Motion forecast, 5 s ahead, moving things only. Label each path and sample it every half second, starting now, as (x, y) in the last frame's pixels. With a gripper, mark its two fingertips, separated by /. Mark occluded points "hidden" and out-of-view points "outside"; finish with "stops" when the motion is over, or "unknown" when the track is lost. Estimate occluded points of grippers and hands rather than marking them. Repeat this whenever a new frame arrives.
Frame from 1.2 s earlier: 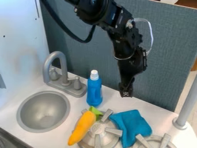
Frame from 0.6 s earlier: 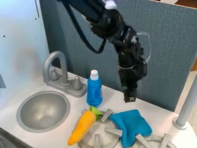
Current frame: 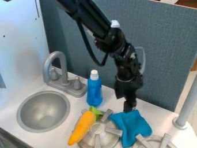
blue cloth: (131, 127) (131, 127) (130, 127) (130, 126) (132, 121) (135, 114) (134, 113) (129, 119) (131, 117) (135, 112) (135, 112)
black robot gripper: (127, 113)/(118, 99) (126, 124)/(115, 111) (133, 133)/(123, 120) (136, 135)/(125, 122) (139, 129)/(128, 117) (143, 120)/(131, 109) (141, 119)/(130, 108) (135, 127)/(124, 114) (137, 125)/(126, 112) (142, 119)/(131, 107) (142, 120)/(131, 108)

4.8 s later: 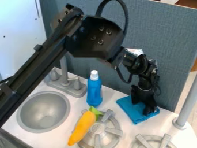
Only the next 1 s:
blue cloth: (138, 108) (132, 117) (132, 120)
black robot gripper: (146, 115)/(135, 104) (139, 124)/(128, 112) (138, 127)/(127, 115)

